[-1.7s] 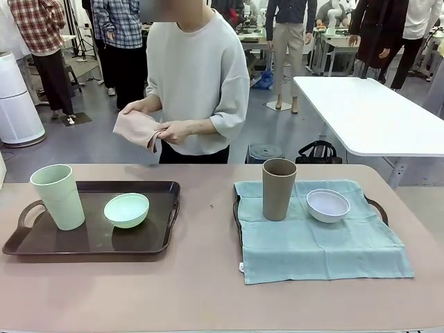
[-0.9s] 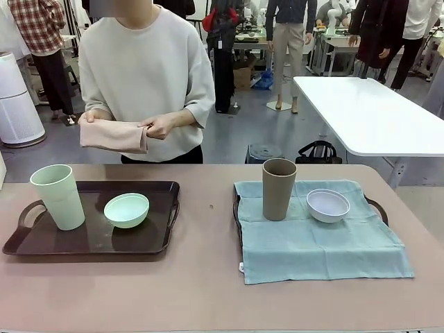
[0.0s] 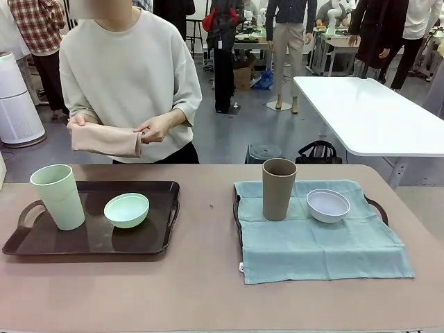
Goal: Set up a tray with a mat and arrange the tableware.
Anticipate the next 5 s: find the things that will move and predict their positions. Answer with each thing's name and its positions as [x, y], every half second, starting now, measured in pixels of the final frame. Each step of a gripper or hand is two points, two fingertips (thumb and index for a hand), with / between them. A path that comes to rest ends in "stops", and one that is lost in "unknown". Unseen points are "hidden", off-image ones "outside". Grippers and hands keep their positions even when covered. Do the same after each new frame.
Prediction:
pink cloth mat: [106, 140] [109, 140] [115, 138] [123, 132] [138, 131] [137, 138] [139, 138] [141, 138] [141, 139] [139, 143] [139, 146]
hand on the left: [82, 125]/[74, 130] [83, 127]/[76, 131] [92, 123]/[84, 128] [101, 117]/[93, 121] [112, 129]/[106, 139] [129, 115]/[128, 125] [136, 110]/[135, 120] [137, 111]/[137, 121] [131, 114]/[132, 123] [120, 116]/[120, 124] [101, 115]/[99, 121]
hand on the right: [135, 130]/[141, 137] [136, 126]/[142, 135] [143, 124]/[148, 135] [149, 121]/[157, 133] [145, 104]/[155, 110] [140, 107]/[147, 114] [138, 107]/[146, 115] [139, 108]/[147, 115] [146, 113]/[152, 120] [151, 119]/[159, 126] [169, 127]/[174, 133]
robot's left gripper: outside outside outside outside outside outside outside outside outside outside/[2, 145] outside/[15, 140]
robot's right gripper: outside outside outside outside outside outside [400, 171]/[365, 151] [357, 165]/[316, 147] [372, 163]/[333, 143] [292, 157]/[248, 150] [230, 153]/[189, 150]

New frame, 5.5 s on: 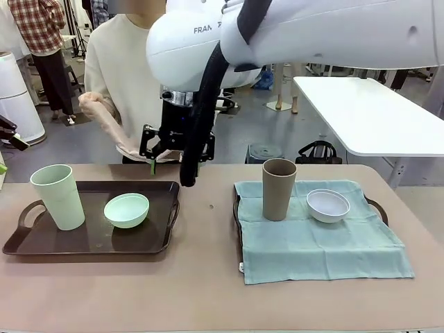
pink cloth mat: [137, 142] [139, 144] [144, 142] [148, 140] [146, 139] [142, 136] stops
hand on the left: [97, 99]/[96, 105] [109, 94]/[110, 101] [120, 99]/[120, 106] [129, 104]/[127, 110] [123, 102]/[122, 109] [120, 93]/[121, 101] [122, 94]/[121, 100] [121, 98]/[120, 105] [121, 100]/[120, 107] [120, 102]/[119, 109] [119, 103]/[117, 110]
hand on the right: [186, 122]/[188, 129] [185, 117]/[185, 125] [171, 112]/[173, 119] [159, 107]/[162, 115] [149, 105]/[152, 113] [141, 100]/[145, 107] [139, 98]/[143, 106] [139, 99]/[143, 107] [139, 100]/[143, 108] [141, 101]/[145, 109] [144, 103]/[149, 110]
robot's left gripper: [6, 171]/[27, 149] [3, 170]/[25, 149] [4, 170]/[27, 151] [6, 178]/[31, 161] [10, 186]/[35, 166] [23, 188]/[42, 168] [33, 192]/[51, 172] [33, 195]/[51, 175] [35, 193]/[51, 173] [43, 201]/[57, 182] [51, 207]/[64, 188]
robot's right gripper: [196, 175]/[156, 172] [191, 172]/[151, 168] [186, 176]/[147, 174] [170, 185]/[132, 185] [166, 191]/[129, 191] [162, 204]/[126, 204] stops

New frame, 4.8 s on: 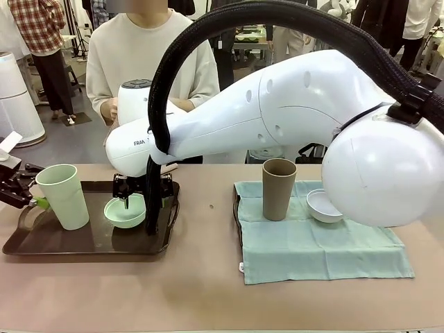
light green cup: [65, 196] [68, 196] [70, 196] [70, 196] [70, 196] [71, 196] [73, 195] [67, 188] [49, 165] [26, 130] [16, 116]
light green bowl: [126, 210] [126, 210] [126, 210] [126, 210] [126, 210] [126, 210] [126, 210] [125, 206] [122, 188] [113, 157] [103, 144]
pink cloth mat: [139, 137] [139, 137] [139, 137] [136, 135] [132, 126] [130, 110] [131, 110] [136, 124] [139, 135] [126, 146] [105, 168]
hand on the left: [120, 103]/[119, 111] [117, 103]/[115, 110] [104, 109]/[98, 112] [87, 101]/[80, 105] [73, 82]/[71, 92] [64, 56]/[65, 69] [64, 54]/[66, 64] [76, 73]/[76, 82] [81, 87]/[77, 94] [61, 106]/[56, 112] [32, 147]/[25, 155]
hand on the right: [142, 102]/[146, 110] [148, 103]/[152, 111] [163, 106]/[166, 114] [180, 107]/[179, 114] [189, 88]/[185, 96] [194, 60]/[189, 69] [194, 59]/[190, 70] [194, 80]/[191, 89] [193, 98]/[190, 104] [186, 118]/[182, 125] [173, 156]/[170, 164]
robot's left gripper: [49, 205]/[62, 186] [54, 209]/[67, 191] [57, 210]/[70, 192] [55, 216]/[71, 198] [62, 214]/[78, 195] [72, 217]/[87, 199] [76, 215]/[89, 199] [82, 207]/[85, 204] [57, 188]/[70, 170] [30, 152]/[45, 131] [20, 144]/[36, 122]
robot's right gripper: [160, 206]/[128, 206] [161, 206]/[129, 206] [162, 206]/[130, 206] [163, 206]/[131, 207] [163, 207]/[131, 208] [160, 209]/[134, 210] [151, 212]/[144, 212] [147, 210]/[145, 210] [145, 193]/[143, 193] [139, 151]/[137, 151] [136, 148]/[134, 148]

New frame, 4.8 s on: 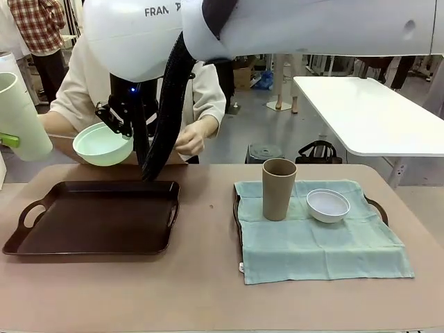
light green cup: [16, 116] [17, 116] [17, 117] [17, 117] [17, 117] [17, 117] [17, 117] [31, 146] [52, 178] [53, 180] [62, 182]
light green bowl: [104, 144] [102, 144] [102, 144] [102, 144] [102, 144] [102, 144] [102, 144] [110, 163] [117, 195] [118, 196] [121, 202]
pink cloth mat: [112, 158] [95, 184] [90, 211] [91, 227] stops
hand on the left: [43, 132]/[37, 137] [15, 170]/[7, 181] [4, 224]/[0, 232] [6, 210]/[4, 219] [44, 183]/[37, 187] [99, 159]/[94, 163] [129, 164]/[126, 170] [111, 165]/[108, 172] [117, 173]/[114, 181] [122, 173]/[119, 181] [129, 172]/[126, 180]
hand on the right: [178, 139]/[175, 147] [167, 181]/[162, 189] [159, 221]/[156, 230] [167, 203]/[169, 213] [171, 182]/[179, 191] [181, 162]/[184, 167] [210, 164]/[212, 173] [207, 165]/[211, 173] [210, 168]/[213, 176] [214, 169]/[216, 177] [219, 168]/[221, 176]
robot's left gripper: [21, 143]/[37, 121] [21, 144]/[37, 122] [22, 144]/[38, 122] [22, 144]/[38, 122] [22, 144]/[38, 122] [22, 144]/[38, 122] [22, 144]/[38, 122] [37, 167]/[52, 148] [58, 199]/[71, 181] [59, 201]/[72, 183] [68, 204]/[80, 186]
robot's right gripper: [134, 147]/[132, 147] [133, 148]/[131, 148] [133, 148]/[131, 148] [133, 148]/[131, 148] [133, 148]/[131, 148] [133, 148]/[131, 148] [133, 148]/[131, 148] [136, 166]/[134, 165] [140, 198]/[139, 197] [141, 199]/[139, 199] [142, 204]/[141, 204]

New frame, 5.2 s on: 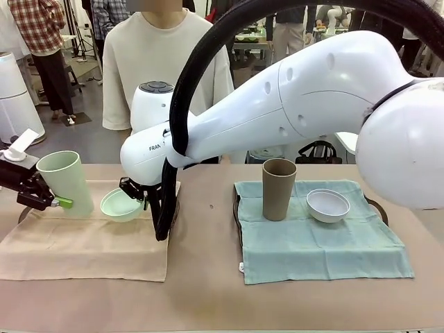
light green cup: [66, 183] [71, 191] stops
hand on the left: [132, 171]/[129, 180] [135, 171]/[132, 179] [136, 170]/[134, 179] [138, 170]/[135, 178] stops
robot's left gripper: [73, 205]/[85, 187] [76, 213]/[89, 194] [77, 213]/[90, 194] [75, 214]/[89, 193] [70, 214]/[81, 195] [35, 206]/[50, 189] [21, 187]/[24, 169] [39, 174]/[29, 155] [54, 164]/[40, 150] stops
robot's right gripper: [144, 207]/[143, 207] [143, 209]/[141, 209] [146, 213]/[138, 212] [154, 210]/[128, 207] [150, 196]/[124, 192] [162, 184]/[134, 181] [192, 172]/[163, 170] [206, 170]/[177, 170] [222, 161]/[191, 164] stops

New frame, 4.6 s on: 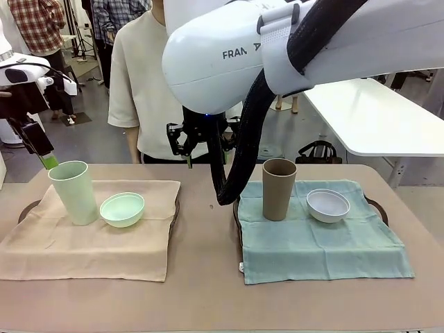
robot's left gripper: [53, 166]/[39, 152] [53, 166]/[39, 152] [53, 167]/[39, 152] [34, 158]/[14, 154] [34, 164]/[11, 162] [33, 161]/[10, 159] [18, 161]/outside [17, 148]/[1, 169] outside outside outside
robot's right gripper: [222, 162]/[191, 165] [224, 161]/[190, 164] [219, 156]/[176, 161] [270, 156]/[221, 149] [353, 185]/[308, 168] [340, 179]/[294, 164] [398, 176]/[357, 151] [436, 185]/[413, 146] outside outside outside

